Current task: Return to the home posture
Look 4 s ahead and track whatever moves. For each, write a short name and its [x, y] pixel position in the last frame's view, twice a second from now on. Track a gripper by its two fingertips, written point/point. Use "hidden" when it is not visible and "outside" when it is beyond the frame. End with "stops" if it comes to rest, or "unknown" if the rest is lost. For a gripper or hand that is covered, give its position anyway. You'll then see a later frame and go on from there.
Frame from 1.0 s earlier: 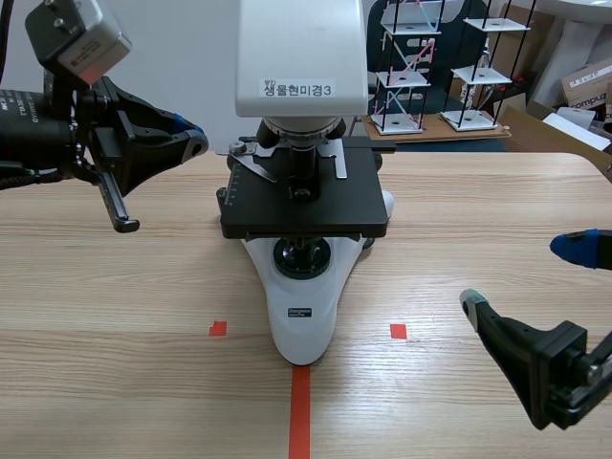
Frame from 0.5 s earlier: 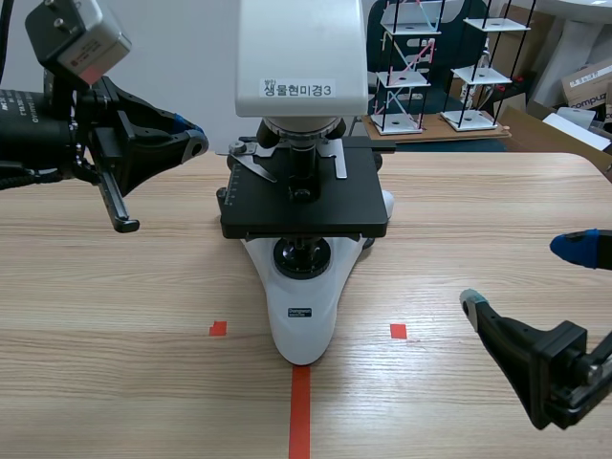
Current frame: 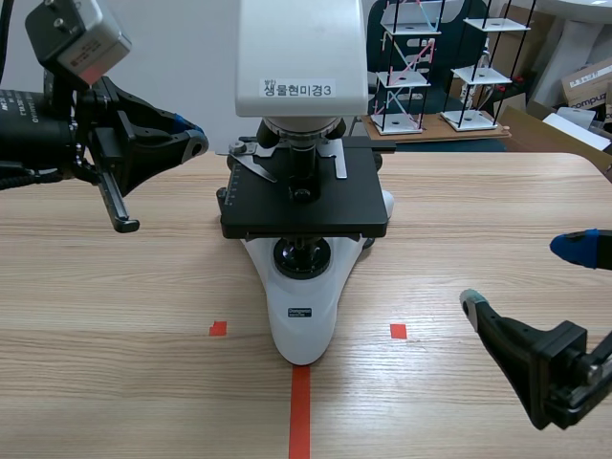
robot's left gripper: [205, 141]/[205, 141] [195, 156]/[195, 156] [58, 155]/[95, 192] [5, 197]/[70, 247] [1, 238]/[79, 297] outside/[63, 290] outside/[60, 296] stops

